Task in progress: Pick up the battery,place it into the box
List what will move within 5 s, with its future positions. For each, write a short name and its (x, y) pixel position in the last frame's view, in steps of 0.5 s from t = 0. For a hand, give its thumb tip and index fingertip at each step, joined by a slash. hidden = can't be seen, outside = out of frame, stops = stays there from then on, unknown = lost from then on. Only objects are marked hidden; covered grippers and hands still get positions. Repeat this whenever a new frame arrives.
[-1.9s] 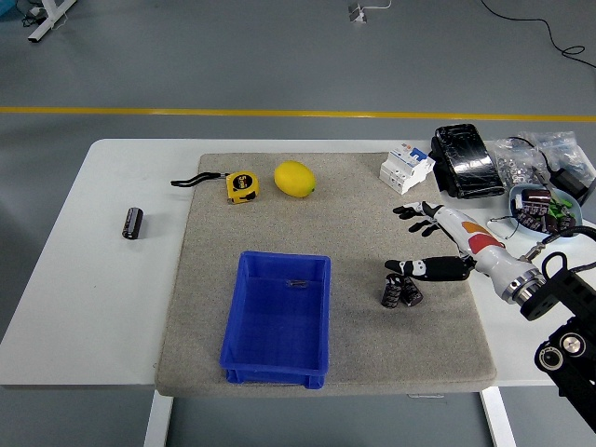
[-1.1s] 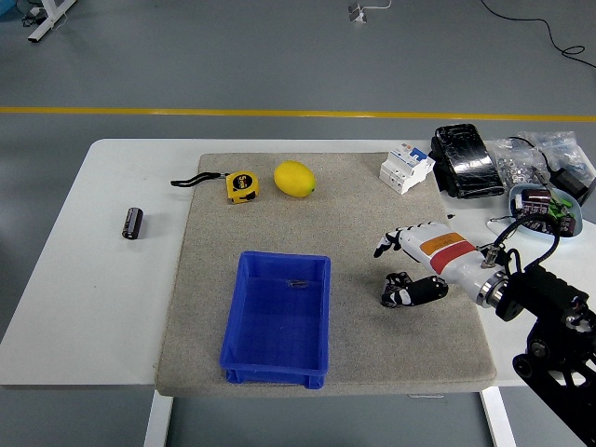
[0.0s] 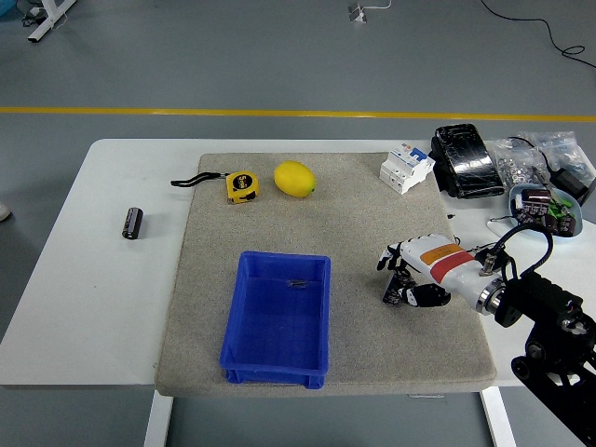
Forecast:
black cylindrical battery: (395, 289) (395, 291) (389, 290) (385, 286) (379, 274) (365, 255) (332, 255) (293, 295) (274, 350) (273, 341) (266, 342)
white five-fingered robot hand: (399, 291)/(378, 269) (399, 293)/(378, 273) (394, 294)/(373, 275) (389, 290)/(368, 272) (383, 279)/(360, 261) (370, 263)/(347, 246) (338, 265)/(313, 249) (298, 300)/(273, 286) (280, 330)/(261, 319) (293, 315)/(274, 294) (339, 303)/(316, 270)

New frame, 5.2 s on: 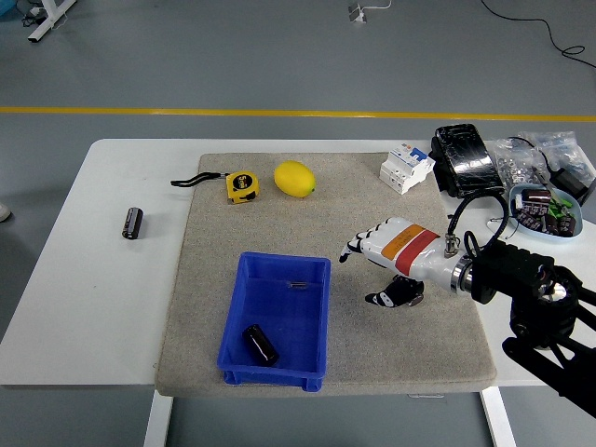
black cylindrical battery: (261, 345) (272, 339) (264, 344) stops
black cylindrical battery: (408, 289) (408, 289) (408, 289) (408, 289) (408, 289) (409, 289) (404, 290) (392, 275) (373, 262) (341, 264) (298, 299)
white five-fingered robot hand: (366, 299)/(341, 261) (401, 302)/(375, 265) (413, 307)/(385, 270) (417, 308)/(389, 271) (418, 305)/(394, 272) (417, 305)/(397, 273) (413, 305)/(393, 274) (400, 291)/(380, 260) (382, 278)/(361, 247) (353, 280)/(328, 248) (314, 313)/(282, 284)

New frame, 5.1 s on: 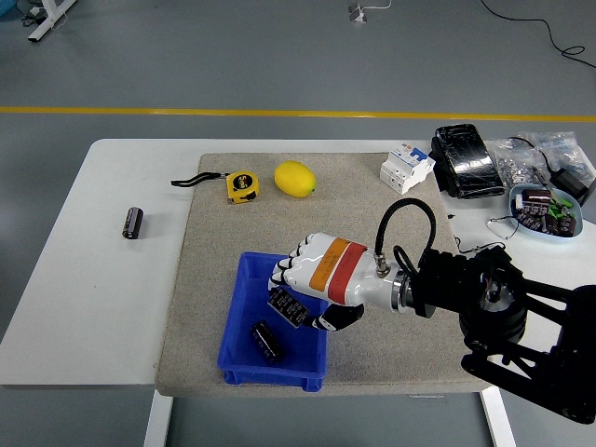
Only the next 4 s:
black cylindrical battery: (289, 307) (286, 324) (303, 329) (298, 330) stops
white five-fingered robot hand: (306, 321)/(273, 292) (305, 332)/(262, 301) (314, 324)/(260, 277) (324, 268)/(292, 209) (371, 201)/(370, 142) (441, 158)/(439, 131) (511, 147)/(481, 148) (552, 164)/(522, 166) (565, 177)/(535, 179)

